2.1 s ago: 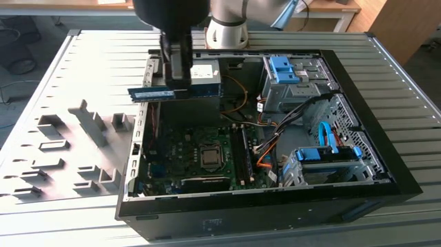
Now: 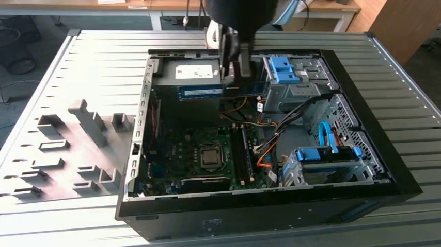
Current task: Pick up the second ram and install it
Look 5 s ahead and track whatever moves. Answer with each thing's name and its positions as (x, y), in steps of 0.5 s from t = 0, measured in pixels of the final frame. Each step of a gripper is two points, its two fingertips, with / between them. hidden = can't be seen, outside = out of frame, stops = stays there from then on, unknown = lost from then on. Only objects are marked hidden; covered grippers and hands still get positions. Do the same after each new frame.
blue RAM stick: (223, 91) (236, 90) (244, 90) (244, 91) (243, 94) (242, 99) (242, 103) (241, 106) (240, 110) (239, 114) (239, 118)
gripper: (229, 92)/(229, 94) (241, 92)/(241, 94) (248, 91)/(249, 93) (248, 92)/(249, 94) (248, 96)/(248, 98) (247, 100)/(248, 102) (246, 104)/(247, 106) (246, 108)/(246, 110) (245, 111)/(246, 113) (245, 114)/(245, 116) (244, 118)/(244, 120)

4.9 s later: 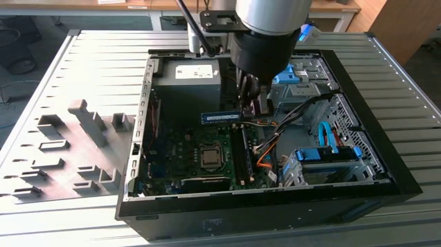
blue RAM stick: (239, 117) (239, 120) (238, 123) (238, 126) stops
gripper: (244, 117)/(245, 119) (244, 120)/(244, 122) (243, 124)/(243, 126) (242, 127)/(243, 129) (242, 130)/(242, 132) stops

